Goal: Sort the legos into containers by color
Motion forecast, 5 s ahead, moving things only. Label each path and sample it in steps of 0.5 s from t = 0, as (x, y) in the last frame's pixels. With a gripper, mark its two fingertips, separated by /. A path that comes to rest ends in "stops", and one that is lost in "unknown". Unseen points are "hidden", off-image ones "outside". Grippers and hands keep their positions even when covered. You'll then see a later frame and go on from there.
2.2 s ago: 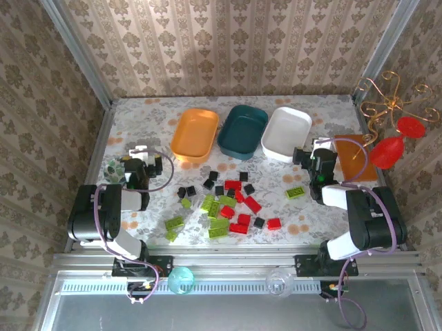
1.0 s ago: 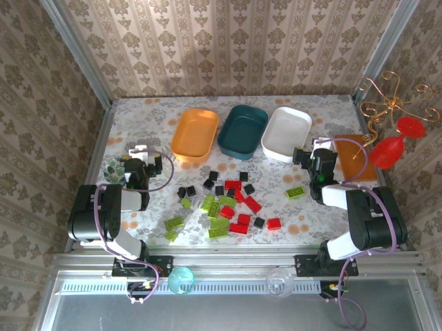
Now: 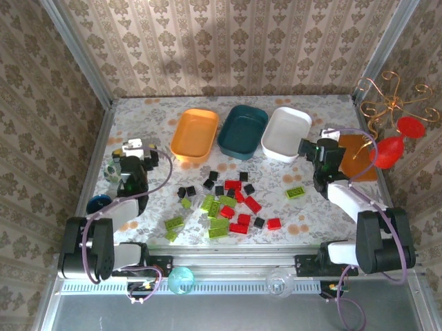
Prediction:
white plastic container: (286, 134) (286, 134) (286, 134) (286, 134) (286, 134) (286, 134) (286, 134) (285, 136) (282, 143) (280, 147) (280, 147)
long green lego brick: (295, 192) (295, 192) (295, 192) (295, 192) (294, 191) (289, 184) (284, 160) (278, 143) (271, 153) (267, 159) hidden
robot's left gripper: (122, 149)/(148, 146) (105, 166)/(117, 147) (137, 153)/(150, 139) (161, 162)/(180, 154) (161, 163)/(180, 156) (163, 162)/(183, 155) (161, 169)/(182, 162) (160, 172)/(180, 165) (159, 172)/(180, 165) (156, 175)/(177, 168) (171, 185)/(187, 183)
robot's right gripper: (308, 141)/(333, 146) (308, 148)/(329, 162) (293, 174)/(315, 186) (290, 183)/(309, 195) (290, 190)/(302, 197) (285, 179)/(291, 182) (281, 129)/(287, 132) (274, 140)/(281, 142) (267, 156)/(274, 157) (265, 147)/(282, 149) (263, 156)/(281, 158)

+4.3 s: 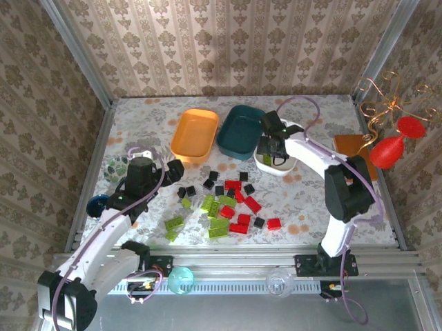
small black lego brick: (182, 192) hidden hidden hidden hidden hidden hidden (191, 130) stops
robot's left gripper: (157, 171)/(178, 164) (167, 182)/(186, 179) (173, 189)/(186, 187) (177, 189)/(185, 188) (180, 183)/(184, 183) (185, 122)/(190, 121) (187, 120)/(192, 120) (181, 122)/(197, 119) (193, 160)/(215, 159) (186, 168)/(207, 167) (182, 170)/(205, 168)
robot's right gripper: (264, 149)/(280, 152) (261, 154)/(279, 156) (263, 156)/(282, 158) (265, 154)/(283, 156) (265, 155)/(284, 157) (267, 158)/(286, 160) (266, 162)/(284, 164) (261, 176)/(279, 177) (253, 203)/(270, 200) (251, 209)/(264, 205) (256, 204)/(262, 202)

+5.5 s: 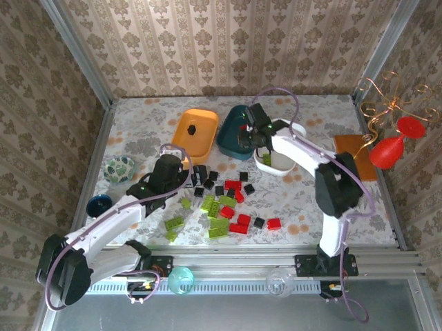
small black lego brick: (199, 192) (199, 192) (199, 192) hidden hidden hidden hidden hidden (201, 129) stops
robot's left gripper: (179, 171)/(202, 169) (176, 175)/(199, 174) (174, 186)/(195, 185) (186, 190)/(203, 192) (192, 190)/(203, 193) (191, 177)/(198, 178) (187, 129)/(193, 128) (189, 125)/(203, 123) (167, 140)/(190, 134) (138, 165)/(163, 156) (139, 167)/(163, 158)
robot's right gripper: (244, 140)/(250, 140) (239, 128)/(246, 128) (235, 132)/(251, 132) (237, 152)/(254, 152) (241, 148)/(259, 148) (245, 152)/(263, 152) (249, 161)/(266, 161) (249, 167)/(267, 167) (208, 198)/(223, 190) (181, 207)/(192, 198) (183, 204)/(188, 200)

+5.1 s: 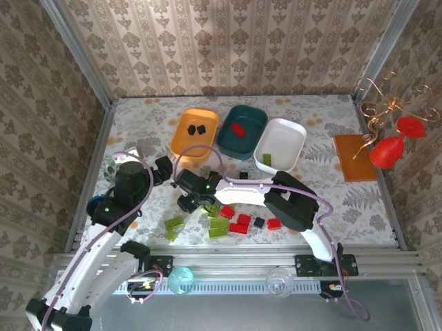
long green lego brick: (174, 223) (174, 223) (174, 223) (174, 223) hidden hidden hidden hidden hidden hidden (278, 149)
robot's left gripper: (139, 167)/(164, 159) (151, 166)/(174, 159) (164, 173)/(187, 168) (169, 192)/(194, 191) (163, 218)/(188, 216) (164, 223)/(184, 222) (172, 217)/(189, 218) (199, 182)/(215, 184) (253, 140)/(267, 143) (266, 136)/(284, 140) (229, 135)/(252, 136)
robot's right gripper: (184, 203)/(188, 200) (245, 151)/(249, 151) (280, 136)/(286, 138) (271, 136)/(287, 139) (267, 148)/(284, 151) (267, 146)/(285, 150) (269, 147)/(287, 150) (274, 148)/(292, 152) (292, 144)/(310, 151) (295, 150)/(314, 158) (270, 172)/(289, 173)

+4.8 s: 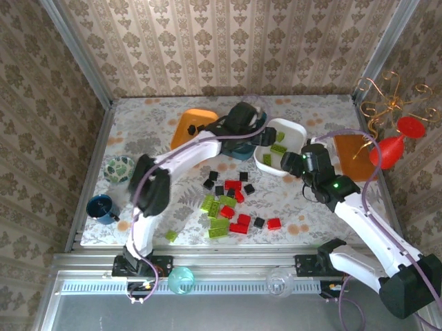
small red lego brick: (274, 223) (274, 223) (274, 223) (272, 225) hidden (235, 136) (234, 140) hidden (234, 141) stops
robot's left gripper: (251, 133)/(272, 135) (205, 163)/(228, 165) (181, 179)/(205, 180) (179, 182)/(204, 183) (176, 184)/(201, 185) (169, 187)/(194, 186) (164, 199)/(188, 196) (153, 208)/(178, 201) (136, 187)/(163, 181) (130, 191)/(158, 186) (129, 192)/(157, 187)
robot's right gripper: (287, 157)/(305, 163) (268, 204)/(286, 203) (267, 222)/(284, 219) (267, 227)/(284, 224) (266, 215)/(275, 214) (238, 140)/(248, 140) (230, 131)/(245, 132) (211, 172)/(227, 164) (179, 239)/(191, 218) (167, 244)/(176, 224) (167, 241)/(173, 227)

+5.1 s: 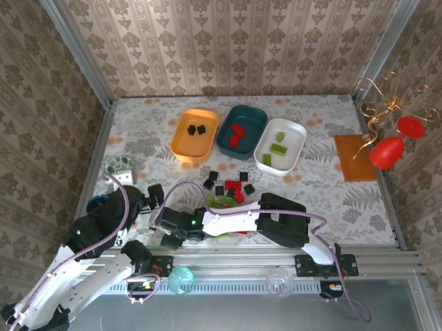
long green lego brick: (218, 232) (218, 232) (218, 232) (218, 232) (218, 232) (218, 232) (218, 232) hidden (210, 237) (208, 235) (204, 234)
robot's left gripper: (128, 191)/(156, 186) (128, 186)/(157, 182) (137, 181)/(165, 177) (147, 181)/(174, 179) (168, 187)/(193, 187) (187, 193)/(208, 196) (202, 210)/(219, 217) (208, 225)/(224, 237) (210, 228)/(218, 234) (205, 223)/(217, 232) (203, 230)/(210, 234)
robot's right gripper: (167, 241)/(172, 227) (167, 239)/(169, 232) (187, 217)/(191, 211) (207, 185)/(212, 181) (266, 146)/(273, 147) (262, 132)/(281, 135) (259, 154)/(278, 155) (261, 152)/(280, 154) stops

